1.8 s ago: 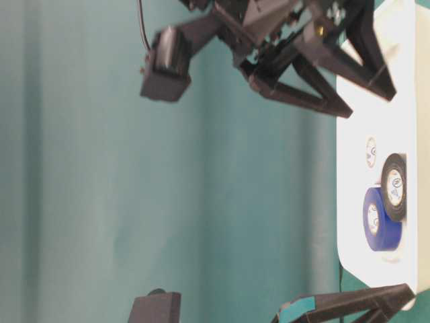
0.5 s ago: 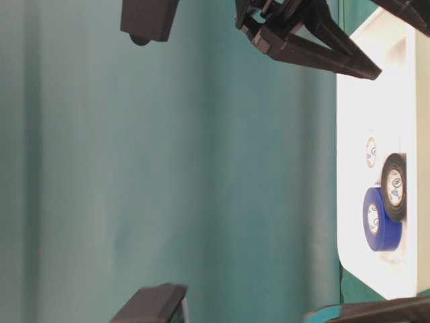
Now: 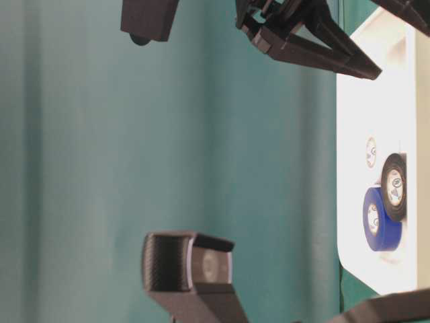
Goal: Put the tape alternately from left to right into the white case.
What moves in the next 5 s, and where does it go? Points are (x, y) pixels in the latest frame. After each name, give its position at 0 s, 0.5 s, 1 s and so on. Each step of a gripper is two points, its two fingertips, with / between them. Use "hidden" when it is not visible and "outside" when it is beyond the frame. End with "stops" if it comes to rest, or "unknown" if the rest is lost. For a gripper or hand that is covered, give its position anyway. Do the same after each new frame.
yellow tape roll: hidden hidden hidden hidden hidden hidden hidden hidden hidden (423, 194) (408, 206)
robot's left gripper: outside outside outside outside outside outside outside outside outside (403, 202)/(408, 191) (365, 207)/(368, 197)
robot's right gripper: outside/(376, 71) outside/(380, 66) outside/(384, 63) outside/(390, 56) outside/(394, 53) outside/(393, 54) stops

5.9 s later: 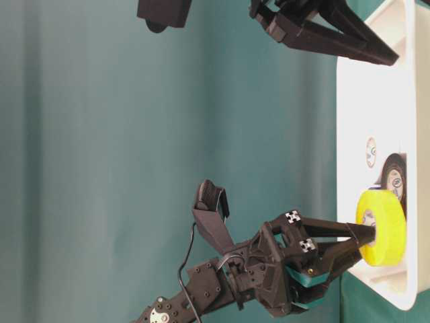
yellow tape roll: (381, 227) (390, 236) (395, 240) stops
robot's left gripper: (366, 240)/(369, 231) (364, 240)/(369, 229) (363, 249)/(380, 225) (350, 246)/(365, 222) (365, 250)/(390, 242) (423, 282)/outside outside outside outside outside outside
robot's right gripper: outside/(393, 56) outside/(393, 56) outside/(393, 56) outside/(392, 56) outside/(393, 56) outside/(393, 56) outside/(395, 59) outside outside outside outside

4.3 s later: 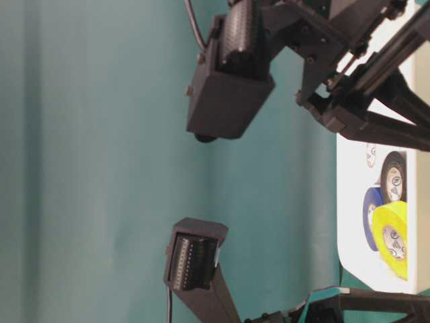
red tape roll: hidden hidden hidden hidden (426, 165) (405, 145) (365, 113) (344, 96) (339, 88) (352, 84) (373, 86)
robot's right gripper: outside outside outside outside outside outside (375, 104)/(369, 106) (346, 95)/(342, 95) (349, 93)/(345, 92) (363, 90)/(359, 89) (375, 94)/(348, 86)

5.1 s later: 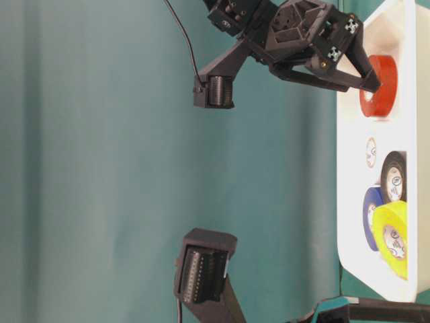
robot's right gripper: (374, 93)/(348, 86) (374, 94)/(345, 91) (383, 83)/(364, 78) (412, 65)/(391, 66) (421, 65)/(399, 66) (420, 69)/(398, 70) (422, 69)/(399, 71) (423, 69)/(400, 72) stops

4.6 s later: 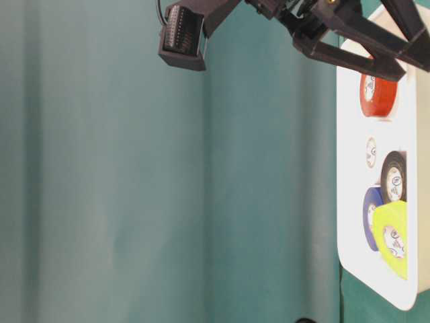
teal tape roll: hidden hidden hidden (417, 235) (389, 186) (360, 137) (358, 122) (364, 114) (385, 106) (396, 102) (396, 102)
robot's left gripper: outside outside outside (415, 243)/(424, 245) (371, 202)/(378, 202) (340, 140)/(344, 134) (343, 125)/(347, 118) (339, 127)/(353, 111) (336, 132)/(359, 105) (332, 153)/(357, 134) (346, 194)/(381, 196)
robot's right gripper: (426, 67)/(401, 71) (427, 67)/(402, 71) (429, 65)/(404, 71) outside/(407, 69) outside/(419, 67) stops

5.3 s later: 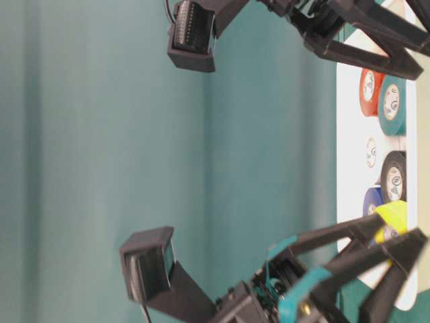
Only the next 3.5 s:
robot's left gripper: (369, 215)/(415, 235) (392, 245)/outside (379, 248)/outside (354, 281)/outside (340, 313)/outside outside outside outside
robot's right gripper: outside/(419, 69) outside/(418, 70) outside/(410, 66) (404, 29)/(383, 44) outside/(359, 7) outside outside outside

